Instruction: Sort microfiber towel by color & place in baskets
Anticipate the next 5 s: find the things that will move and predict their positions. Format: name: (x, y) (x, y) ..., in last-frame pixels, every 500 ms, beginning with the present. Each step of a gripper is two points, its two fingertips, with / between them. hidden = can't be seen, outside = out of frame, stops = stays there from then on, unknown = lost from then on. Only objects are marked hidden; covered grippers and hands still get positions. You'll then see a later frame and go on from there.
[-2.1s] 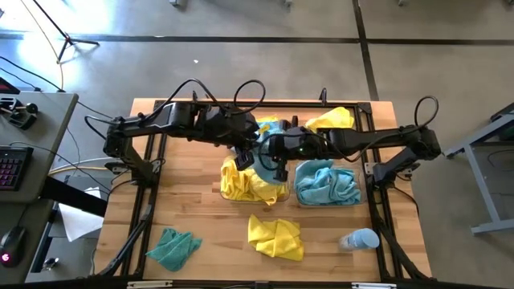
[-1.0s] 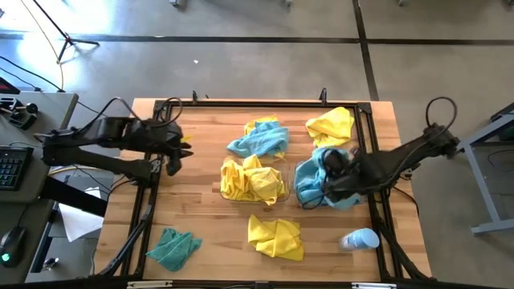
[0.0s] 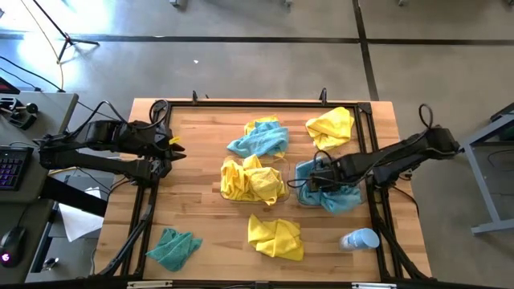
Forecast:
light blue towel: (337, 189) (337, 188) (336, 178) (332, 166) (333, 183) (331, 185) (332, 185) (332, 184) (331, 184) (331, 182) (333, 179)
robot's right gripper: (324, 188)/(324, 188) (322, 189)/(328, 189) (325, 173)/(333, 171) (331, 149)/(336, 147) (337, 180)/(340, 179) (326, 193)/(335, 192) (329, 182)/(341, 180) (333, 175)/(345, 173) (332, 193)/(340, 192) (336, 192)/(336, 192) (339, 191)/(339, 191)

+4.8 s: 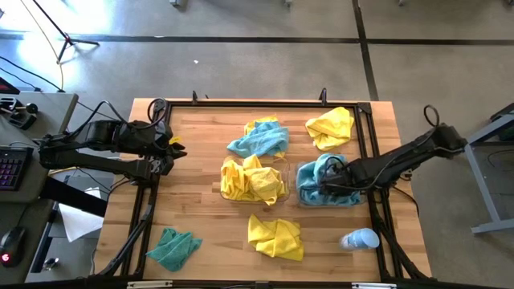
robot's left gripper: (185, 149)/(187, 153) (186, 148)/(188, 153) (186, 148)/(188, 153) (186, 149)/(188, 154) (186, 149)/(188, 154) (186, 149)/(188, 154) (187, 149)/(188, 154) (187, 147)/(188, 152) (194, 145)/(196, 150) stops
robot's right gripper: (335, 192)/(335, 192) (338, 184)/(338, 184) (337, 161)/(337, 161) (324, 181)/(324, 181) (322, 177)/(322, 177) (329, 170)/(329, 170) (326, 159)/(326, 159) (323, 141)/(323, 141) (321, 124)/(327, 123) (321, 121)/(331, 118) (319, 130)/(329, 129)

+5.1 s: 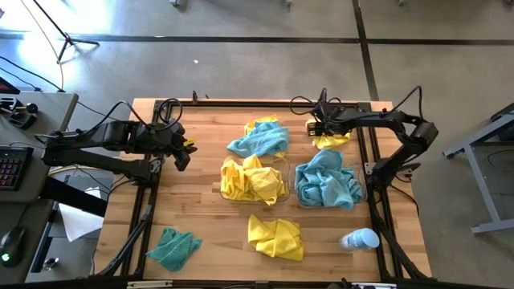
yellow towel: (330, 128) (329, 132) (315, 141) (294, 150) (273, 160) (265, 166) (264, 171) (264, 175) stops
robot's left gripper: (194, 144)/(197, 148) (194, 144)/(197, 148) (194, 144)/(197, 149) (194, 144)/(197, 149) (194, 149)/(196, 154) (194, 149)/(196, 154) (194, 152)/(195, 157) stops
robot's right gripper: (319, 132)/(329, 131) (323, 137)/(327, 137) (319, 121)/(319, 121) (297, 117)/(298, 117) (269, 153)/(269, 153) (264, 167)/(264, 167) (265, 184)/(265, 184) (263, 191)/(263, 191) (260, 192)/(266, 191) (258, 185)/(266, 184) (260, 181)/(268, 179)

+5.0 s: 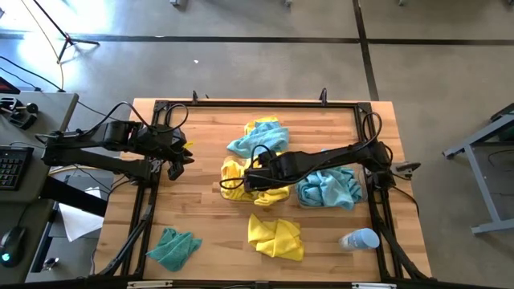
teal towel: (173, 249) (173, 249) (173, 249) (173, 249) (173, 249) (173, 249) (173, 249) (173, 249) (173, 251) (178, 248) (200, 224)
robot's left gripper: (192, 156)/(194, 160) (192, 155)/(194, 160) (195, 156)/(198, 159) (206, 167)/(209, 171) (209, 188)/(213, 191) (197, 214)/(202, 216) (184, 233)/(189, 236) (183, 244)/(187, 247) (175, 250)/(183, 254) (184, 249)/(185, 249) (198, 223)/(198, 223)
robot's right gripper: (260, 181)/(268, 179) (267, 178)/(268, 177) (289, 166)/(289, 166) (304, 163)/(304, 163) (317, 163)/(317, 163) (323, 164)/(323, 164) (321, 164)/(321, 164) (321, 164)/(321, 164) (321, 164)/(321, 164) (321, 161)/(321, 161) (314, 158)/(314, 158)

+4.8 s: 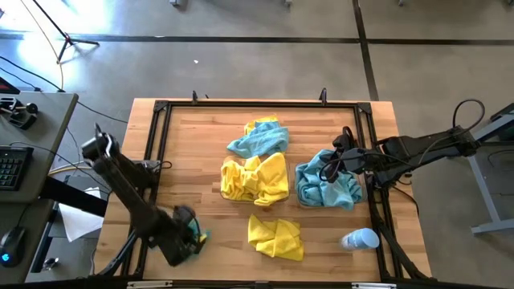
teal towel: (188, 239) (218, 201) (240, 168) (235, 149) (239, 138) (276, 152) (320, 172) (326, 179) (327, 176) (327, 175) (326, 180)
robot's left gripper: (190, 236)/(190, 236) (212, 192)/(212, 192) (239, 155)/(239, 155) (242, 130)/(242, 130) (238, 127)/(239, 130) (221, 129)/(222, 135) (200, 131)/(203, 136) (199, 134)/(202, 140) (200, 135)/(202, 140) (199, 135)/(202, 140) (205, 147)/(208, 152)
robot's right gripper: (320, 158)/(320, 158) (292, 161)/(293, 158) (252, 164)/(256, 151) (230, 153)/(235, 142) (238, 141)/(239, 140) (286, 144)/(286, 144) (320, 169)/(320, 169) (347, 186)/(347, 186) (338, 164)/(338, 164) (343, 169)/(343, 169) (330, 181)/(330, 181)

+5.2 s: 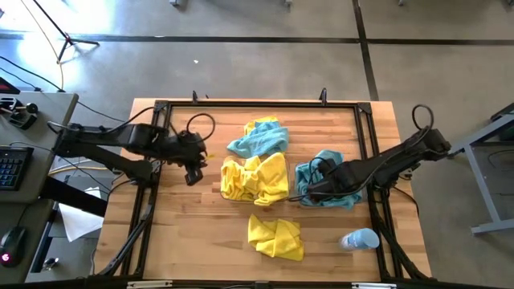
robot's left gripper: (205, 159)/(207, 164) (196, 161)/(198, 166) (196, 161)/(197, 166) (196, 161)/(198, 166) (196, 161)/(198, 166) (196, 161)/(198, 165) (196, 162)/(198, 166) (196, 162)/(198, 166) (199, 159)/(200, 163) (206, 151)/(208, 156) (224, 139)/(227, 142)
robot's right gripper: (327, 186)/(327, 186) (321, 197)/(321, 197) (327, 192)/(333, 191) (326, 188)/(334, 187) (335, 178)/(343, 177) (337, 186)/(338, 186) (332, 191)/(333, 190) (330, 177)/(330, 177) (318, 169)/(323, 169) (315, 169)/(321, 168) (323, 152)/(328, 151)

